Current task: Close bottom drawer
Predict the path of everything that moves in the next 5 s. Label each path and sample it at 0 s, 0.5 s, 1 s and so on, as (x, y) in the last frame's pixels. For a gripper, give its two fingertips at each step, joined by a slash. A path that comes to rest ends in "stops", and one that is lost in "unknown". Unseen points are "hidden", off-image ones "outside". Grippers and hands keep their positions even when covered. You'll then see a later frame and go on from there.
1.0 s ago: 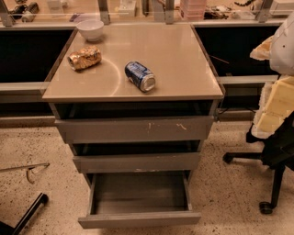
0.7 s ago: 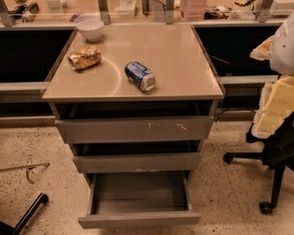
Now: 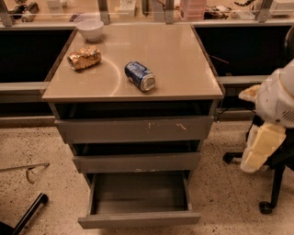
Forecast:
white gripper with yellow fingers: (240, 95)/(247, 169) (229, 132)/(232, 199) (221, 143)/(226, 209) (212, 155)/(218, 217) (203, 173)/(209, 225) (195, 190)/(201, 232) (187, 200)/(194, 233) (178, 207)/(185, 233) (163, 217)/(171, 233) (162, 218)/(170, 233) (159, 224)/(165, 233)

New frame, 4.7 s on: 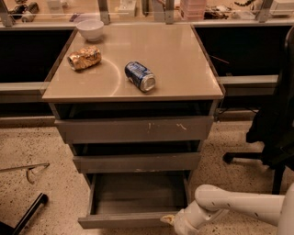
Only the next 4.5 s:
gray drawer: (139, 202) (139, 202) (139, 202) (139, 200) (138, 193) (138, 192) (138, 190) (138, 188) (138, 186) (138, 185)
white gripper with yellow fingers: (161, 219)/(168, 233) (158, 226)/(164, 233) (154, 226)/(160, 233) (149, 221)/(155, 233) (143, 212)/(150, 233) (141, 204)/(148, 232) (139, 196)/(146, 230) (137, 191)/(144, 228) (135, 191)/(141, 230) (133, 193)/(139, 231)

